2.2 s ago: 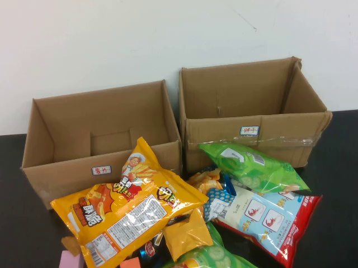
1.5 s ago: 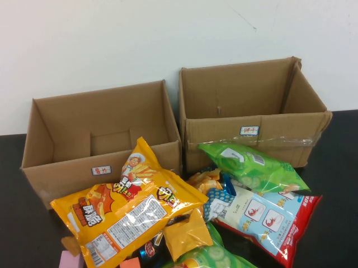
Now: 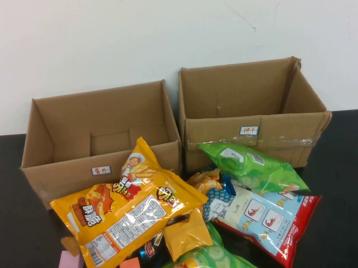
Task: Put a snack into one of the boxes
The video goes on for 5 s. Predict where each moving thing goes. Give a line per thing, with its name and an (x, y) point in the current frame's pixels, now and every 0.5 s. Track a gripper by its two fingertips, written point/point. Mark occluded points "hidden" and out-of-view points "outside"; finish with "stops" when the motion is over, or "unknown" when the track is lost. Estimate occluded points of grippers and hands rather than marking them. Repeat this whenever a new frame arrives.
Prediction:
green potato chip bag: (253, 169) (253, 169) (253, 169) (253, 169) (252, 171) (241, 102) (178, 71) (128, 79) (125, 142) stops
black robot gripper: outside outside (274, 178)/(299, 194) (228, 184)/(244, 202) (227, 173)/(238, 197) (222, 84)/(235, 127) (165, 46)/(170, 78) (121, 34)/(123, 51) (128, 37)/(143, 48) (206, 28)/(233, 51) (277, 57)/(314, 93)

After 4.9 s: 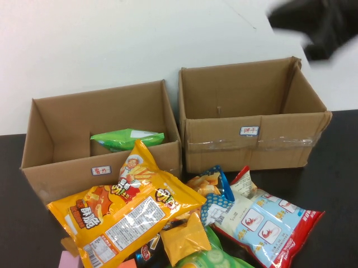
black robot gripper: (269, 20)/(305, 54) (308, 204)/(350, 250) outside outside outside outside outside outside outside outside outside

